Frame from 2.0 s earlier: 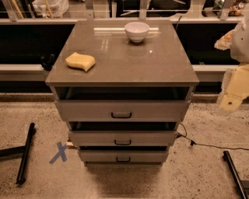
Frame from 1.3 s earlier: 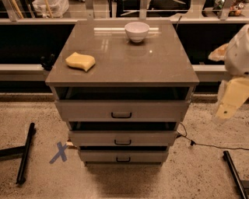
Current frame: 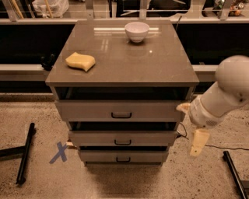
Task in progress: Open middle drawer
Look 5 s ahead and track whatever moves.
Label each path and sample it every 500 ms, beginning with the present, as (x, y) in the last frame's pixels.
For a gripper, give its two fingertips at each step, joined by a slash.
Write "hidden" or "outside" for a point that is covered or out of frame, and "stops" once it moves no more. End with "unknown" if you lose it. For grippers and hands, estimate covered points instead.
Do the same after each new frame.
gray drawer with black handle: (123, 132) (123, 132) (123, 132) (123, 132) (123, 132) (123, 132) (123, 132) (123, 132) (123, 133) (122, 139) (122, 141)
robot gripper: (177, 108)/(193, 156) (173, 121)/(188, 165) (169, 128)/(183, 170) (166, 128)/(177, 168) (162, 129)/(170, 165) (159, 128)/(164, 163) (158, 125)/(160, 161) (154, 127)/(155, 157) (152, 129)/(152, 154) (152, 138)/(152, 151) (152, 142)/(152, 151)

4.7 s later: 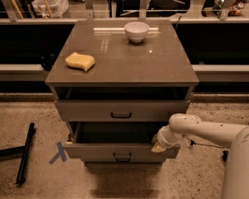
gray drawer with black handle: (122, 141) (122, 141) (122, 141) (122, 140) (122, 140) (122, 140) (122, 142) (122, 145) (122, 148) (122, 152) (122, 153)
robot gripper: (152, 141)/(152, 150) (152, 142)/(152, 151) (152, 139)/(152, 154) (152, 133)/(153, 160) (153, 129)/(155, 166) (152, 137)/(155, 169) (151, 143)/(153, 166) (151, 149)/(152, 163) (152, 155)/(153, 169) (153, 161)/(155, 174) (153, 163)/(155, 176)

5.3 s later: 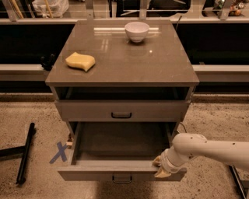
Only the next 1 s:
robot gripper: (153, 163)/(155, 176) (155, 160)/(160, 183) (159, 143)/(168, 188)

